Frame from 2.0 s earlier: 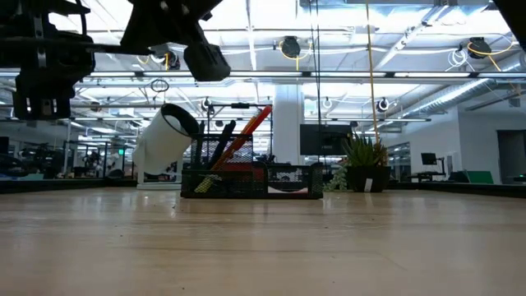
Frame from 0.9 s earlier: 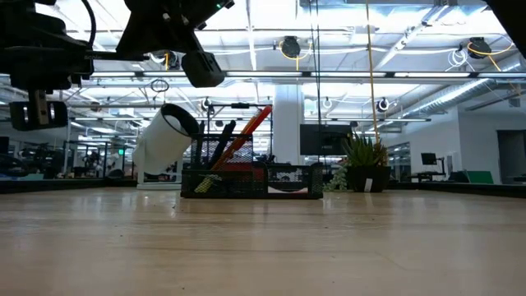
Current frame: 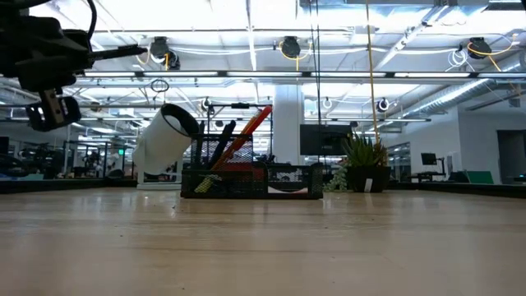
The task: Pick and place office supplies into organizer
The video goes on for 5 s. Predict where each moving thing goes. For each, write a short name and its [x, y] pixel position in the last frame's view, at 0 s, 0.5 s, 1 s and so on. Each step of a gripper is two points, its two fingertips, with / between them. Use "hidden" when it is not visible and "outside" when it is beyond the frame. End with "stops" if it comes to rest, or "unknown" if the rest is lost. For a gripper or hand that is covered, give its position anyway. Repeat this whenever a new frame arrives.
black pen: [81, 58] [101, 58] [104, 52] [105, 52] [107, 53] [109, 53] [111, 54] [119, 58] [121, 62] [125, 66] [147, 80]
robot's left gripper: [87, 60]/[85, 54] [108, 62]/[105, 57] [111, 53]/[108, 49] [114, 55]/[111, 50] [117, 54]/[114, 50] [118, 53]/[115, 49] [119, 54]/[117, 50] [127, 62]/[125, 59] [129, 62]/[127, 57] [131, 70]/[125, 59] [132, 81]/[123, 66]
robot's right gripper: outside outside outside/[195, 8] outside/[187, 40] outside/[160, 38] outside/[152, 40] [126, 8]/[146, 48] [116, 7]/[135, 43] [123, 24]/[127, 30] [123, 29]/[125, 32] [134, 42]/[137, 44]

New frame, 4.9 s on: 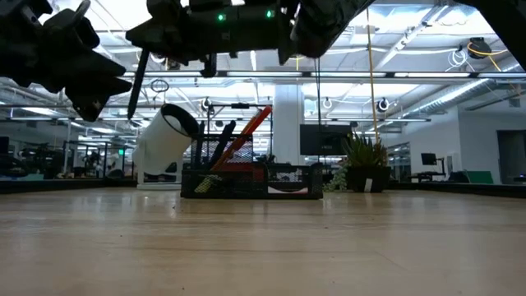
black pen: [140, 77] [176, 89] [200, 100] [209, 122] [214, 153] stops
robot's left gripper: [133, 86]/[125, 73] [128, 76]/[119, 62] [126, 84]/[117, 69] [126, 84]/[117, 68] [128, 86]/[120, 71] [117, 76]/[102, 63] [116, 84]/[100, 76] [109, 67]/[94, 58] [106, 58]/[89, 47] [102, 55]/[84, 43] [103, 55]/[85, 44]
robot's right gripper: [129, 35]/[132, 38] [163, 54]/[166, 55] [190, 63]/[193, 63] [192, 92]/[199, 92] [168, 36]/[188, 40] [254, 66]/[263, 74] [356, 48]/[355, 57] [405, 60]/[397, 70] [416, 61]/[412, 69] [442, 57]/[434, 65] [455, 31]/[442, 43]

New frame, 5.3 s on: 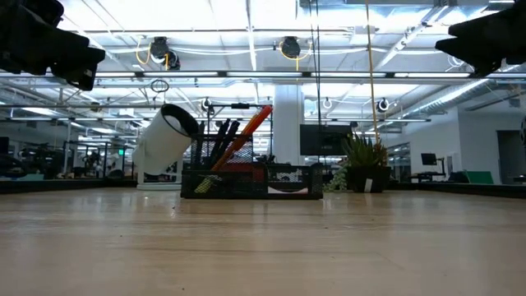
robot's left gripper: [104, 55]/[87, 44] [111, 54]/[97, 43] [117, 71]/[107, 63] stops
robot's right gripper: [450, 34]/[438, 45] [430, 64]/[425, 71] [426, 75]/[421, 80] stops

